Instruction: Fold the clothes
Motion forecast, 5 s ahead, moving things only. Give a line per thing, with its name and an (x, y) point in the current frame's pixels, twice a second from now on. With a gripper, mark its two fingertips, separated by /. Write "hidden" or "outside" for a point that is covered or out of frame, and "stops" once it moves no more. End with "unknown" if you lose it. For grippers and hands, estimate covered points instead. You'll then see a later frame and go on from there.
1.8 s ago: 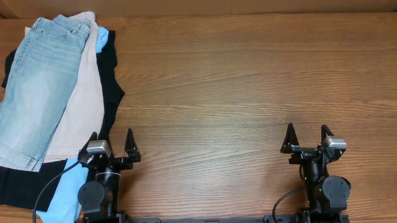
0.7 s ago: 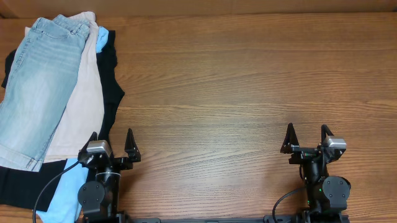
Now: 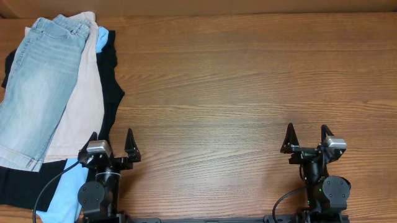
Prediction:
robot's left gripper: (97, 133)/(129, 129) (97, 133)/(129, 129) (97, 133)/(129, 129) (98, 133)/(129, 129) (103, 131)/(135, 131) (88, 115)/(125, 113) (81, 61)/(118, 58) (43, 47)/(76, 41) outside/(25, 65) (8, 92)/(35, 82) outside/(27, 88)
robot's right gripper: (290, 124)/(322, 126) (290, 124)/(322, 126) (290, 124)/(322, 126) (293, 122)/(325, 124) (294, 120)/(327, 119) (289, 89)/(324, 82) (267, 54)/(293, 53) (259, 61)/(283, 63) (259, 64)/(283, 67) (260, 69)/(285, 73) (261, 70)/(285, 74)

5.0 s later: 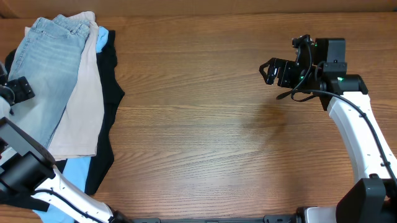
light blue denim shorts: (38, 92) (38, 92) (40, 84) (42, 77) (50, 84) (52, 85) (52, 85) (52, 85) (52, 85) (52, 85) (55, 83)
robot's left gripper: outside/(27, 88) outside/(15, 98) (12, 107)/(14, 106) (21, 69)/(23, 68) (39, 67)/(44, 64) (55, 72)/(73, 64) (43, 68)/(73, 58) (41, 73)/(70, 63) (57, 70)/(57, 70) (53, 78)/(68, 73) (61, 71)/(61, 71)
robot's right gripper: (261, 70)/(285, 74) (261, 71)/(285, 76) (261, 70)/(285, 74) (261, 65)/(286, 69) (262, 67)/(288, 72) (263, 70)/(288, 75) (262, 77)/(288, 83) stops

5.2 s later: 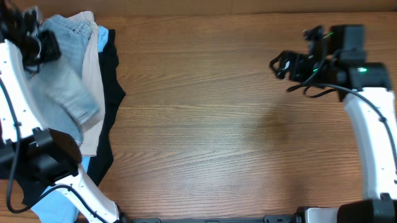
light blue denim shorts: (58, 81) (115, 77) (215, 95) (215, 95) (215, 95) (215, 95) (217, 96) (220, 98) (223, 100) (223, 102) (224, 103)
robot's left gripper: (65, 48)/(65, 48) (214, 35)/(215, 35) (261, 83)/(282, 100) (200, 15)/(229, 23) (159, 14)/(189, 16) (147, 19)/(178, 21) (142, 22)/(174, 23) stops
robot's right gripper: (275, 63)/(300, 69) (352, 51)/(381, 68) (371, 55)/outside (342, 63)/(366, 78) (253, 89)/(277, 93) (247, 105)/(270, 107) (257, 115)/(262, 116) (295, 115)/(295, 115) (327, 135)/(327, 136) (318, 150)/(322, 154) (298, 116)/(318, 130)

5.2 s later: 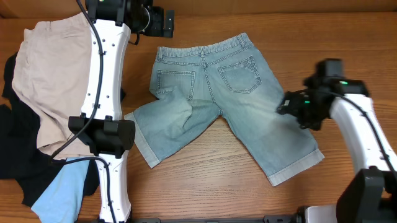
light blue denim shorts: (225, 104) (228, 103) (231, 102) (238, 101) (246, 102) (246, 102) (246, 102) (227, 105) (205, 107) (205, 105) (210, 103)
robot's left gripper: (142, 26)/(173, 28) (143, 26)/(173, 27) (143, 26)/(174, 27) (155, 22)/(185, 26) (183, 34)/(211, 44) (184, 64)/(185, 65) (174, 86)/(174, 86) (149, 95)/(161, 95) (136, 104)/(163, 103) (136, 51)/(165, 49) (138, 44)/(167, 41)
robot's right gripper: (275, 111)/(297, 121) (256, 126)/(277, 134) (260, 124)/(280, 136) (296, 94)/(310, 111) (301, 84)/(318, 100) (280, 77)/(301, 89) (253, 90)/(275, 99) (248, 113)/(270, 120) (255, 123)/(278, 130) (268, 97)/(287, 107) (271, 96)/(290, 108)

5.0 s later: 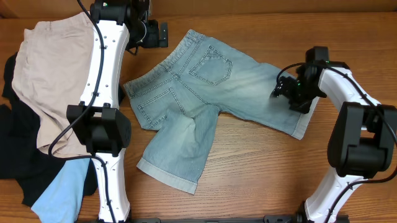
light blue denim shorts: (210, 103) (210, 103) (210, 103) (210, 103) (211, 103) (213, 104) (225, 107) (243, 106) (248, 106) stops
robot's left gripper: (138, 44)/(167, 41) (137, 45)/(166, 42) (137, 45)/(165, 42) (136, 48)/(165, 45) (136, 49)/(165, 46) (136, 49)/(165, 46) (136, 51)/(165, 49) (134, 52)/(163, 52) (140, 57)/(169, 58) (172, 92)/(194, 98) (172, 95)/(187, 99)
robot's right gripper: (271, 96)/(290, 108) (218, 117)/(242, 117) (210, 134)/(231, 127) (192, 146)/(213, 145) (199, 150)/(213, 152) (213, 155)/(213, 155) (257, 145)/(257, 145) (290, 136)/(291, 136) (298, 100)/(323, 112) (286, 103)/(310, 116) (282, 115)/(304, 127)

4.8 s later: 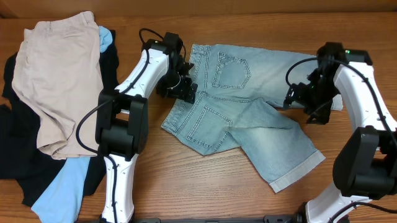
light blue denim shorts: (251, 106) (246, 106) (220, 103) (216, 102) (216, 100) (218, 97) (220, 95) (217, 95) stops
robot's left gripper: (174, 96)/(194, 101) (163, 92)/(181, 96) (129, 89)/(154, 90) (123, 90)/(149, 90) (123, 96)/(150, 95) (126, 98)/(154, 97) (128, 98)/(155, 96) (108, 50)/(142, 47) (116, 69)/(151, 62) (116, 98)/(149, 87) (121, 128)/(144, 109)
robot's right gripper: (283, 110)/(307, 123) (285, 115)/(306, 127) (280, 134)/(302, 145) (278, 129)/(288, 134) (293, 125)/(294, 125) (306, 98)/(307, 98) (310, 87)/(329, 99) (323, 76)/(346, 92) (318, 107)/(342, 127) (301, 129)/(321, 150) (292, 130)/(311, 147)

